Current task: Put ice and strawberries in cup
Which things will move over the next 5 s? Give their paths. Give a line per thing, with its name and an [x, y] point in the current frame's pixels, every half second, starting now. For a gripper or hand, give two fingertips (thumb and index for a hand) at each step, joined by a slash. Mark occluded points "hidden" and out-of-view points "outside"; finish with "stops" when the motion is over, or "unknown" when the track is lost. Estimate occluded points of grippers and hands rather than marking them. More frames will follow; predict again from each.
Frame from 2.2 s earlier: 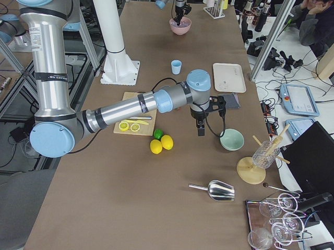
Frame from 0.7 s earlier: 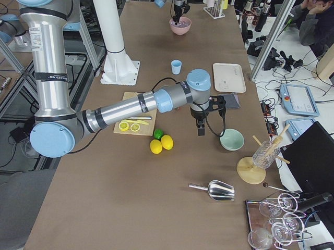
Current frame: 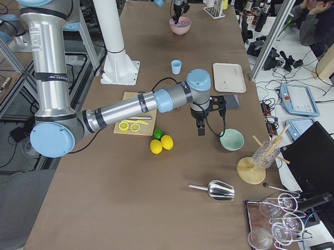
clear ice cube: [176, 23] [181, 25] [185, 27] [190, 29] [185, 40] [180, 52] [177, 58] [177, 60] hidden hidden hidden
robot's left gripper: [176, 23]/[175, 25] [177, 22]/[176, 24] [185, 21]/[184, 23] [190, 30]/[189, 31] [183, 48]/[183, 49] [181, 54]/[180, 55] [177, 59]/[176, 60] [177, 61]/[177, 62] [179, 58]/[178, 61] [188, 45]/[187, 49] [200, 10]/[197, 16]

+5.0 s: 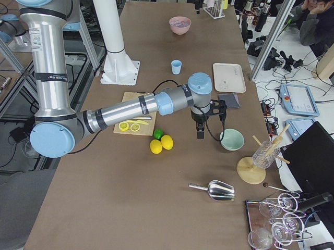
red strawberry: hidden hidden [178, 108] [178, 108] [178, 108] [178, 108] [180, 94] [183, 78] [179, 67] [173, 62] [174, 63]
robot's left gripper: [200, 9]/[197, 15] outside outside outside outside outside outside outside outside stops
robot's right gripper: [200, 121]/[200, 137] [196, 104]/[196, 118] [184, 94]/[186, 106] [179, 98]/[181, 107] [177, 102]/[179, 111] [177, 105]/[178, 111] [182, 104]/[182, 107] [187, 79]/[188, 82] [177, 62]/[176, 66] [173, 60]/[173, 63] [176, 60]/[176, 64]

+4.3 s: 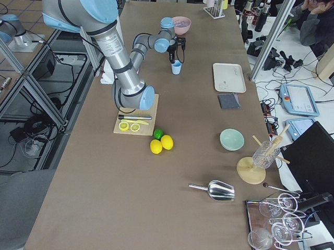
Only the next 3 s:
human hand on the left: [308, 4]/[311, 0] [309, 4]/[312, 0] [310, 4]/[313, 0] [311, 4]/[314, 0] [304, 10]/[304, 8] [297, 16]/[294, 17] [292, 21]/[287, 22]
human hand on the right: [323, 6]/[318, 2] [325, 6]/[321, 2] [327, 6]/[323, 2] [329, 6]/[326, 2] [321, 14]/[317, 11] [313, 22]/[309, 20] [307, 28]/[304, 27]
robot's left gripper: outside outside outside outside/[202, 0] outside/[198, 1] outside outside
robot's right gripper: [173, 61]/[173, 64] [176, 60]/[176, 63] [177, 56]/[177, 63] [185, 60]/[185, 70] [192, 87]/[194, 98] [193, 124]/[194, 139] [187, 147]/[186, 166]

